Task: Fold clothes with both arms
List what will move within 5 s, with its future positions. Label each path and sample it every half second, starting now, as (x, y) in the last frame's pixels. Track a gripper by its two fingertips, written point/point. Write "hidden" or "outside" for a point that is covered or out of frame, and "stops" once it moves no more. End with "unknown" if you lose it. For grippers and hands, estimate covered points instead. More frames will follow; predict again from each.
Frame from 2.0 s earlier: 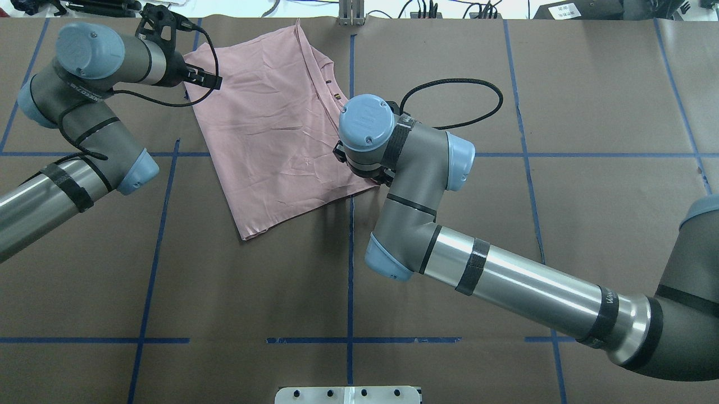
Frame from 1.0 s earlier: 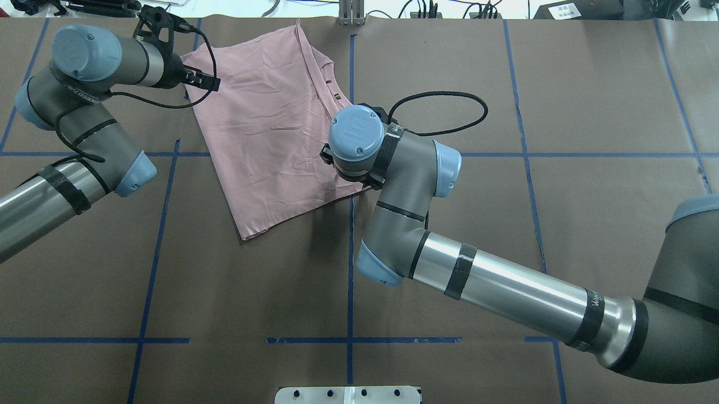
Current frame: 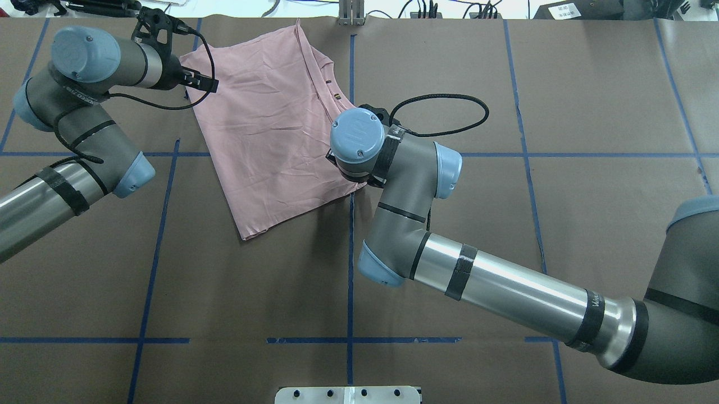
pink shirt: (280, 129) (280, 129) (280, 129) (296, 149) (322, 189) (329, 207) stops
robot's left gripper: (182, 71)/(217, 85) (182, 72)/(216, 85) (183, 72)/(217, 85) (183, 72)/(217, 86) (183, 75)/(218, 89) (194, 100)/(229, 108) (195, 195)/(231, 198) (211, 271)/(251, 272) (243, 298)/(270, 296) (246, 305)/(271, 303) (246, 313)/(271, 311)
robot's right gripper: (352, 173)/(362, 178) (355, 170)/(355, 171) (353, 168)/(353, 168) (385, 192)/(386, 192) (387, 258)/(388, 259) (388, 284)/(389, 284) stops

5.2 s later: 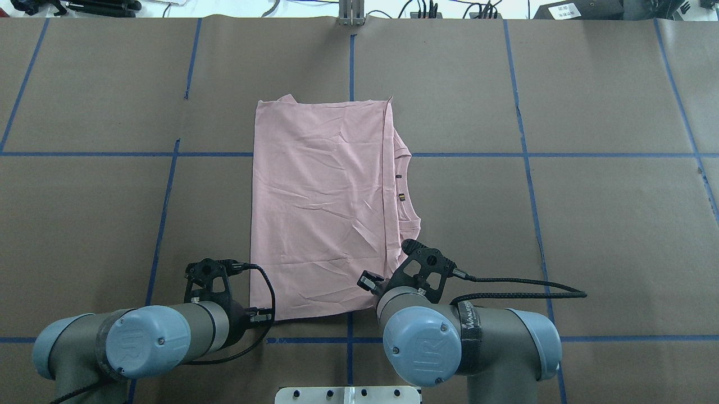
pink shirt: (329, 209) (329, 209) (329, 209) (329, 209) (329, 209) (330, 211) (328, 238) (336, 266) (330, 246) (326, 235) (325, 222)
robot's left gripper: (249, 315)/(270, 313) (253, 315)/(267, 314) (252, 316)/(266, 315) (251, 316)/(265, 316) (255, 317)/(261, 317) (261, 317)/(262, 317) (254, 335)/(256, 335) (253, 335)/(254, 335) (256, 277)/(257, 277) (250, 215)/(251, 215) (237, 168)/(239, 168)
robot's right gripper: (386, 284)/(387, 284) (386, 284)/(387, 284) (386, 284)/(387, 284) (387, 284)/(387, 284) (387, 284)/(387, 284) (390, 283)/(390, 284) (405, 291)/(406, 291) (420, 308)/(421, 309) (393, 254)/(394, 254) (377, 195)/(377, 195) (365, 147)/(366, 147)

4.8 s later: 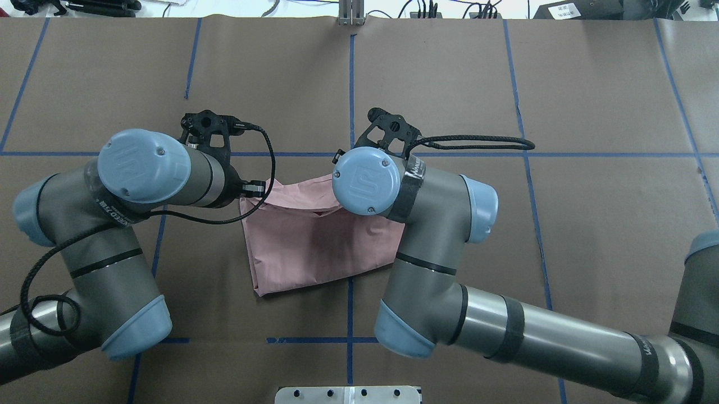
pink shirt: (326, 230) (324, 212) (325, 200) stops
robot's left gripper: (245, 190)/(246, 190) (217, 141)/(234, 144) (206, 134)/(246, 145) (206, 130)/(246, 141) (156, 111)/(196, 129) (34, 55)/(75, 86) outside outside outside outside outside
robot's right gripper: (368, 170)/(368, 170) (361, 114)/(375, 121) (352, 96)/(388, 110) (360, 97)/(398, 110) (435, 96)/(479, 100) (576, 87)/(624, 78) outside outside outside outside outside

